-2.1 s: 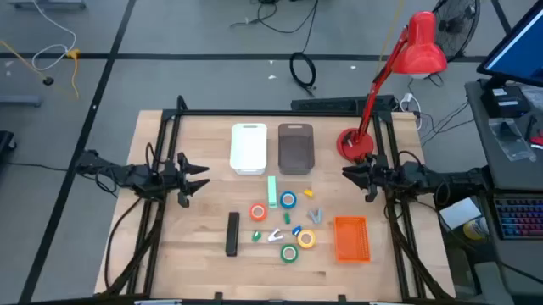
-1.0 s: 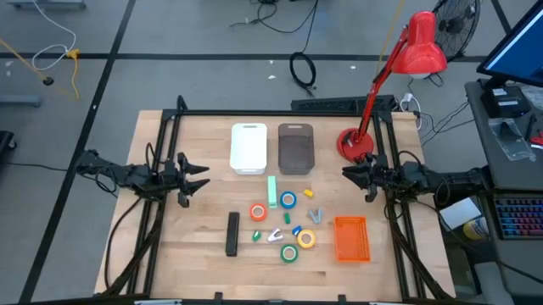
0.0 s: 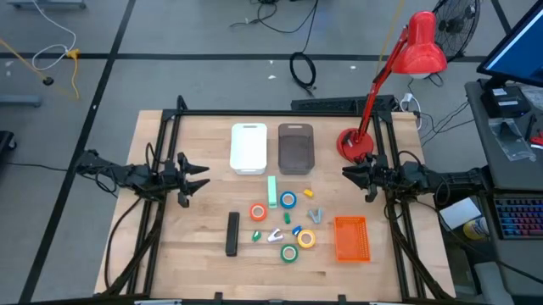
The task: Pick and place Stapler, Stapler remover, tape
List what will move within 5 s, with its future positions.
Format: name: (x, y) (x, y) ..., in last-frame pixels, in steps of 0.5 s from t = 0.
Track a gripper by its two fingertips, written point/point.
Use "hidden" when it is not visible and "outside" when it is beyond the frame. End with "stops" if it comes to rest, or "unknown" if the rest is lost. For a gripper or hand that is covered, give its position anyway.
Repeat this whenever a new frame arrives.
robot's left gripper: (209, 170)/(210, 181) (209, 169)/(210, 181) (209, 169)/(210, 180) (209, 169)/(209, 180) (215, 183)/(213, 194) (238, 203)/(235, 213) (228, 205)/(234, 210) (227, 211)/(235, 216) (227, 213)/(238, 218) (226, 215)/(241, 223) (230, 224)/(245, 233)

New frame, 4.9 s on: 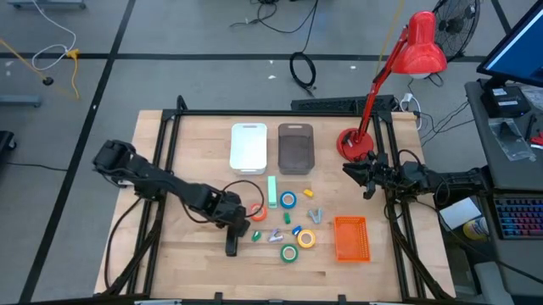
black stapler: (232, 234) (232, 234) (232, 234) (229, 232) (220, 227) (234, 174) (241, 151) stops
robot's left gripper: (227, 223)/(243, 231) (230, 224)/(245, 233) (225, 220)/(240, 229) (229, 222)/(235, 225) (221, 219)/(227, 222) (235, 162)/(240, 162) (245, 129)/(251, 129) (246, 128)/(252, 128) (241, 136)/(248, 137) stops

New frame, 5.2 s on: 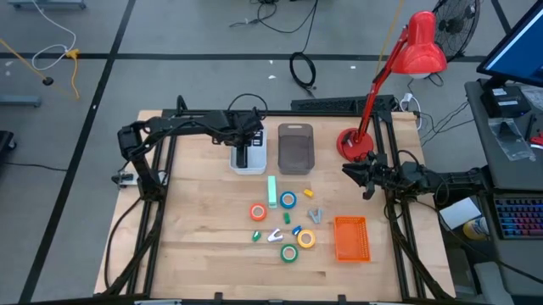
robot's left gripper: (239, 140)/(246, 140) (240, 145)/(247, 145) (239, 145)/(247, 145) (237, 144)/(250, 144) (243, 138)/(255, 138) (255, 167)/(266, 170) (270, 170)/(279, 176) (266, 173)/(277, 177) (272, 180)/(285, 182) (266, 188)/(279, 188) (263, 190)/(276, 190)

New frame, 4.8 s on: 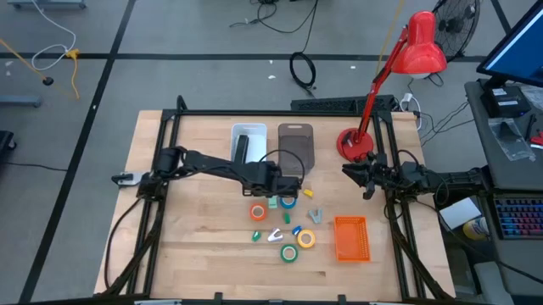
mint green stapler: (272, 191) (272, 191) (272, 191) (272, 191) (271, 191) (271, 191) (271, 191) (269, 196) (264, 191) (257, 172) (251, 152)
robot's left gripper: (264, 188)/(278, 188) (263, 193)/(276, 193) (263, 194)/(276, 194) (263, 193)/(276, 194) (265, 193)/(273, 193) (266, 192)/(273, 193) (268, 190)/(274, 190) (268, 194)/(275, 195) (263, 201)/(269, 201) (252, 177)/(259, 177) (250, 150)/(257, 150)

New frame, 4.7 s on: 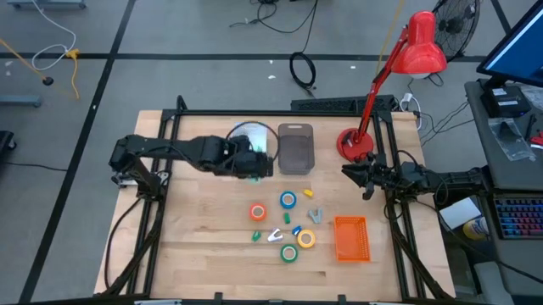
mint green stapler: (254, 164) (250, 145) (248, 129) (251, 130) (254, 130) (254, 137) (253, 143) (252, 146) (251, 148) stops
robot's left gripper: (252, 166)/(258, 165) (248, 140)/(254, 140) (242, 127)/(249, 127) (243, 126)/(249, 126) (250, 136)/(257, 136) (250, 146)/(256, 147) (249, 145)/(255, 146) (248, 148)/(254, 149) (244, 153)/(250, 153) stops

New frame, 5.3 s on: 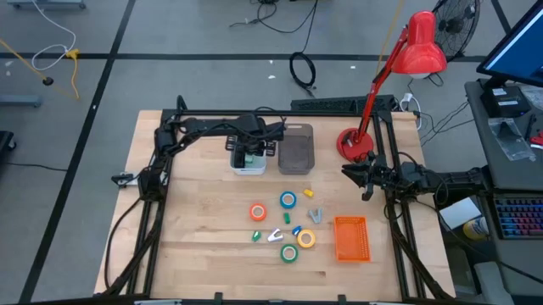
robot's left gripper: (244, 152)/(251, 153) (247, 153)/(255, 154) (245, 143)/(253, 145) (263, 150)/(271, 153) (275, 175)/(283, 181) (261, 183)/(269, 189) (251, 207)/(253, 209) (248, 235)/(249, 236) (250, 238)/(251, 239) (252, 238)/(253, 239) (256, 235)/(259, 237)

